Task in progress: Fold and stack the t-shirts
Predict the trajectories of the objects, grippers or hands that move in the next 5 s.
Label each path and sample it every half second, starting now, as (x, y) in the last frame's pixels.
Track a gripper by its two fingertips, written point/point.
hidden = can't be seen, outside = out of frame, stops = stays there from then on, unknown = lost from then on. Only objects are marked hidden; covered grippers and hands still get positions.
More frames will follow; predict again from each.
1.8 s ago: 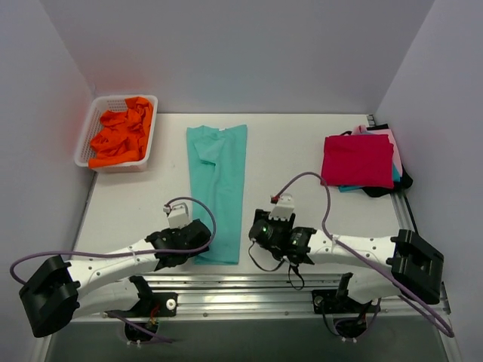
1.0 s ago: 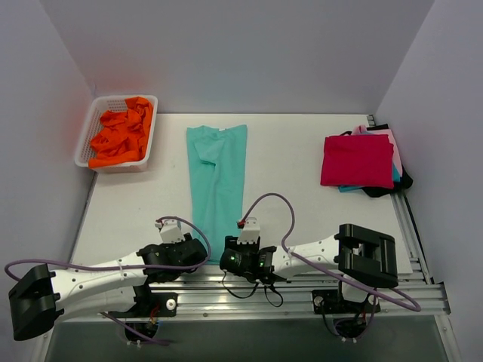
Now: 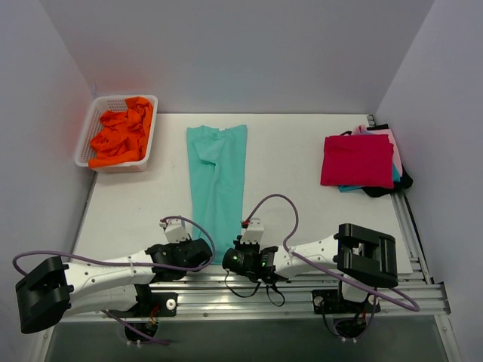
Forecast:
teal t-shirt: (217, 192) (219, 191) (217, 181) (216, 172) (217, 163) (217, 155) (216, 154) (216, 154) (216, 154) (216, 154) (214, 158)
left gripper: (195, 262)/(198, 260) (198, 258)/(201, 256) (196, 237)/(199, 236) (193, 193)/(196, 192) (196, 169)/(202, 165) (188, 169)/(207, 158) (195, 191)/(213, 181) (197, 206)/(213, 196) (201, 200)/(214, 190) (208, 191)/(216, 185) (209, 197)/(213, 194)
right gripper: (235, 255)/(239, 256) (241, 252)/(244, 254) (236, 221)/(239, 222) (233, 188)/(236, 189) (234, 160)/(240, 163) (236, 151)/(254, 157) (236, 172)/(255, 178) (230, 188)/(249, 192) (228, 184)/(245, 189) (234, 182)/(242, 187) (240, 186)/(244, 189)

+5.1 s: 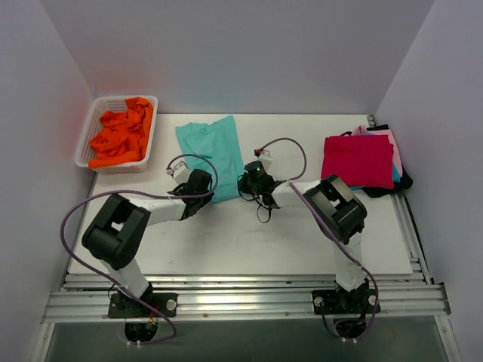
teal t-shirt: (214, 158) (232, 198) (239, 212) (249, 212) (249, 220) (248, 222) (249, 213) (252, 206) stops
left gripper: (209, 198)/(212, 196) (207, 228)/(210, 225) (203, 228)/(206, 225) (216, 222)/(219, 219) (216, 235)/(219, 231) (213, 241)/(216, 238) (218, 221)/(224, 217) (212, 190)/(233, 179) (208, 152)/(231, 144) (197, 151)/(221, 142) (196, 158)/(220, 149)
right gripper: (241, 186)/(244, 189) (248, 227)/(251, 229) (252, 233)/(255, 235) (260, 240)/(263, 242) (258, 258)/(261, 260) (259, 260)/(262, 262) (266, 226)/(271, 228) (262, 193)/(277, 196) (272, 154)/(290, 162) (275, 186)/(293, 194) (271, 190)/(288, 198)

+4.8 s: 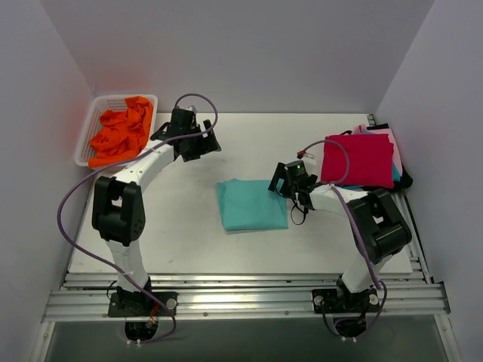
teal t-shirt: (253, 204) (252, 204) (252, 204) (251, 204) (249, 204) (265, 169) (291, 157) (345, 145) (366, 152) stops
left gripper: (196, 158)/(220, 149) (196, 158)/(220, 150) (196, 159)/(220, 151) (195, 161)/(218, 153) (194, 171)/(218, 162) (194, 178)/(218, 168) (198, 177)/(220, 167) (203, 174)/(223, 164) (205, 173)/(225, 163) (205, 174)/(226, 164) (211, 178)/(231, 170)
right gripper: (270, 189)/(288, 197) (272, 193)/(290, 200) (268, 200)/(285, 206) (262, 196)/(277, 203) (264, 195)/(270, 199) (276, 155)/(280, 158) (301, 137)/(305, 140) (360, 127)/(364, 130) (380, 139)/(385, 143) (365, 144)/(379, 155) (377, 143)/(393, 151)

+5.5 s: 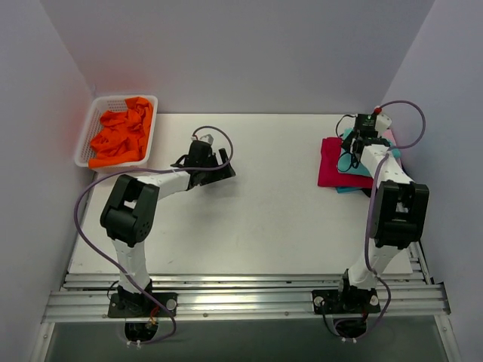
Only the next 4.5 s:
left gripper: (214, 182)/(235, 174) (216, 183)/(237, 178) (220, 185)/(240, 181) (217, 187)/(238, 183) (217, 188)/(237, 183) (217, 188)/(237, 183) (211, 179)/(232, 174) (198, 179)/(219, 174) (191, 180)/(212, 174) (188, 180)/(209, 174)
right gripper: (343, 146)/(358, 155) (373, 157)/(378, 160) (383, 160)/(388, 163) (368, 153)/(373, 157) (351, 163)/(358, 167) (335, 164)/(349, 171) (331, 149)/(350, 160) (333, 150)/(352, 159) (334, 152)/(353, 161) (333, 155)/(352, 164)

